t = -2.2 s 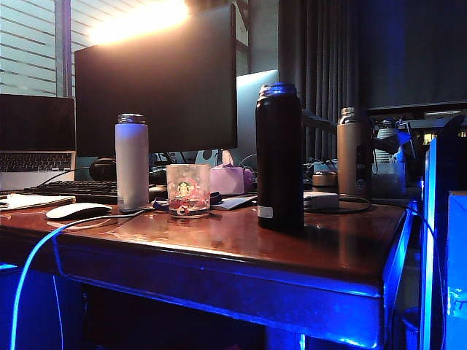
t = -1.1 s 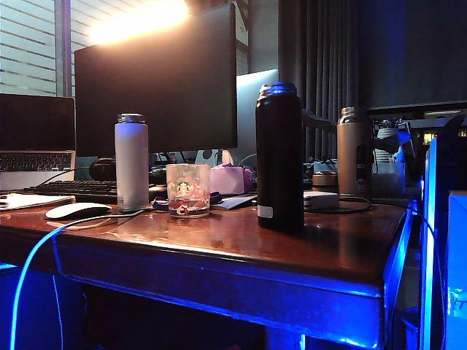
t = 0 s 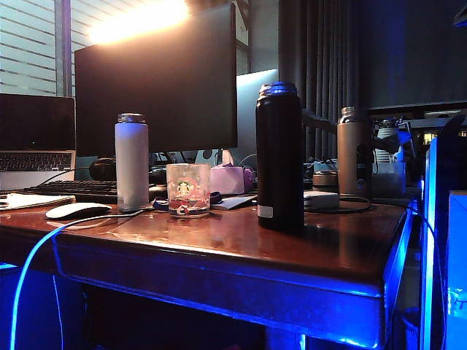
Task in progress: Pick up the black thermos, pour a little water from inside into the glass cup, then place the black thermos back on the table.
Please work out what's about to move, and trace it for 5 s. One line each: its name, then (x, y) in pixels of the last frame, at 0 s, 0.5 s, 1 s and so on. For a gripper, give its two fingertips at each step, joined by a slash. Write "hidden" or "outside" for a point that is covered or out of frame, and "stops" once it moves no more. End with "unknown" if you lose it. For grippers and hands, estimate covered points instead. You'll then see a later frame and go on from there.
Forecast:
robot's left gripper: outside (63, 50)/(63, 50) (76, 51)/(76, 51) (71, 37)/(71, 37) (64, 17)/(64, 17) stops
robot's right gripper: (460, 19)/(461, 20) (419, 92)/(420, 92) (357, 124)/(357, 125) (345, 133)/(348, 133) (303, 136)/(339, 140) (294, 138)/(329, 140) (283, 153)/(317, 156) (275, 143)/(311, 146) (259, 149)/(294, 152) (255, 153)/(290, 157) (257, 161)/(287, 163)

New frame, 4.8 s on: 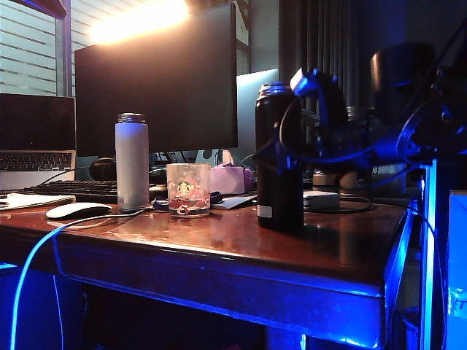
black thermos: (279, 156) (280, 156) (278, 154) (267, 143) (266, 119) (252, 134) (249, 143) (246, 148) (247, 149) (245, 153) (247, 155)
robot's right gripper: (254, 159)/(291, 161) (258, 161)/(285, 162) (258, 161)/(285, 162) (236, 138)/(267, 139) (246, 121)/(278, 121) (232, 142)/(263, 137) (233, 149)/(264, 140) (233, 159)/(261, 146) (233, 161)/(258, 143) (231, 167)/(255, 148) (235, 174)/(257, 153)

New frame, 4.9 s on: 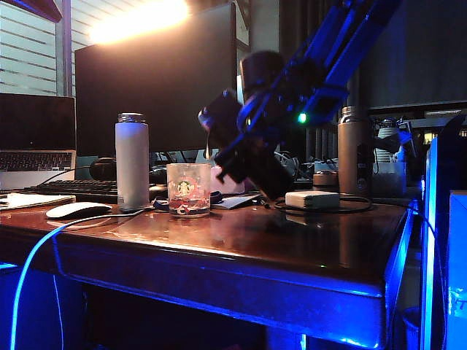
black thermos: (247, 153) (246, 163) (245, 157) (244, 154) (244, 152) (243, 146) (243, 143) stops
robot's right gripper: (236, 168)/(257, 147) (236, 178)/(256, 155) (238, 170)/(254, 145) (238, 167)/(251, 140) (237, 168)/(248, 139) (238, 167)/(246, 138) (240, 157)/(248, 128) stops

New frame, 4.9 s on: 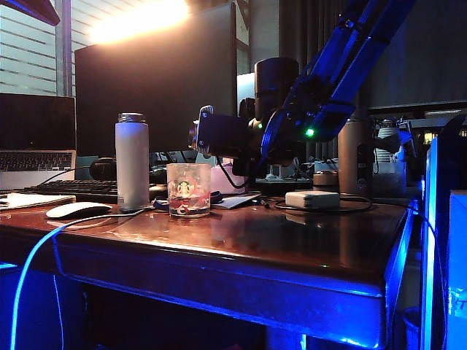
black thermos: (243, 141) (248, 141) (250, 141) (250, 141) (250, 142) (260, 133) (271, 121) (280, 113) (270, 127) (270, 99) (269, 81)
robot's right gripper: (241, 160)/(244, 130) (247, 160)/(251, 130) (246, 160)/(250, 130) (246, 160)/(250, 130) (243, 159)/(253, 131) (245, 148)/(264, 124) (255, 119)/(280, 99) (281, 128)/(307, 109) (259, 138)/(286, 124) (256, 112)/(284, 100) (257, 93)/(287, 85)

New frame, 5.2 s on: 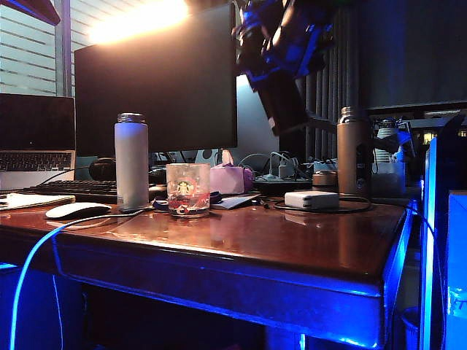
black thermos: (269, 74) (274, 74) (284, 107) (281, 117) (281, 141) (280, 150) (279, 157) stops
robot's left gripper: (58, 23)/(58, 23) (58, 23)/(58, 23) (58, 23)/(58, 23) (58, 23)/(58, 23) (58, 22)/(58, 22) (58, 22)/(58, 22) (58, 22)/(58, 22) (58, 23)/(58, 23) (59, 21)/(59, 21) (60, 19)/(60, 19) outside
robot's right gripper: (257, 89)/(287, 81) (259, 70)/(290, 66) (264, 119)/(297, 115) (260, 118)/(293, 119) (259, 150)/(292, 152) (256, 160)/(292, 162) (247, 151)/(290, 155) (248, 122)/(292, 125) (251, 101)/(294, 104) (289, 16)/(297, 17) outside

